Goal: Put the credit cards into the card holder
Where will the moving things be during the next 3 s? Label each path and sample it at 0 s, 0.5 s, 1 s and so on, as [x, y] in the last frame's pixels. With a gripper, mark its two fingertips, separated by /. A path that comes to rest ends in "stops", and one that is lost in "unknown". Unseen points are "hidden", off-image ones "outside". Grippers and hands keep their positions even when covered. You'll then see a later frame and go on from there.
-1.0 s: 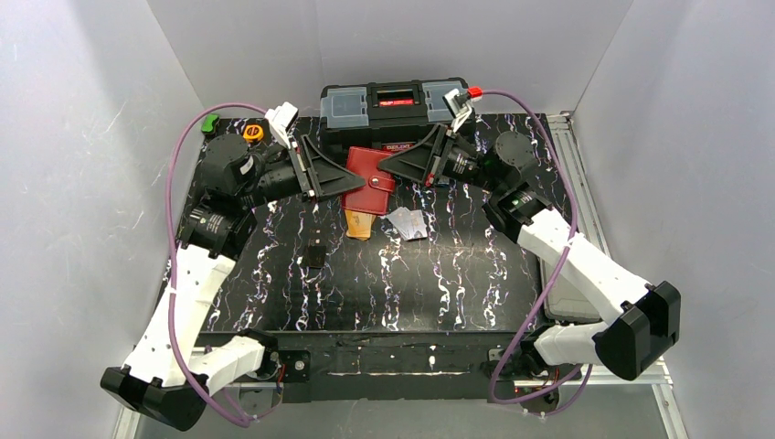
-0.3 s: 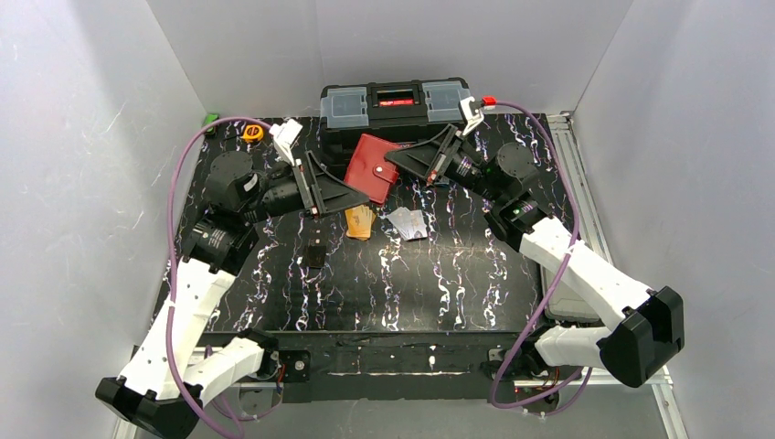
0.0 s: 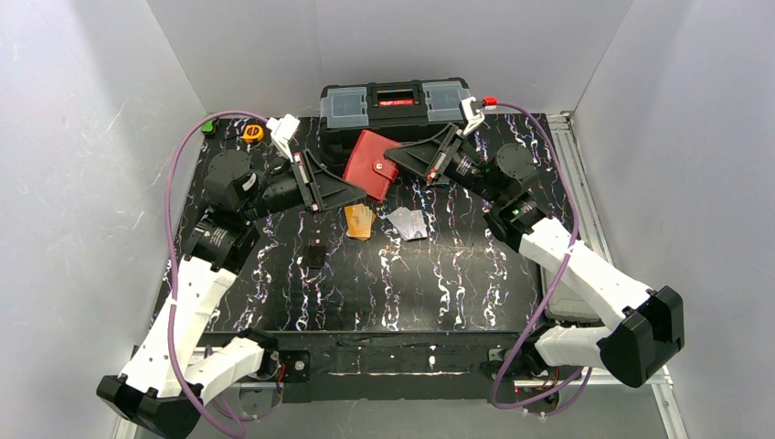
red card holder: [373, 165] [370, 168] [348, 165] [341, 173] [336, 176] [335, 175] [331, 169]
left gripper: [367, 194]/[361, 196] [366, 191]/[360, 194] [349, 184]/[344, 187] [342, 189]/[337, 193] [339, 190]/[335, 194] [335, 189]/[330, 193] [325, 182]/[321, 187]
right gripper: [384, 153]/[389, 159] [379, 156]/[384, 162] [389, 156]/[396, 164] [356, 178]/[361, 187] [337, 180]/[342, 192] [329, 186]/[337, 190] [333, 186]/[346, 179]

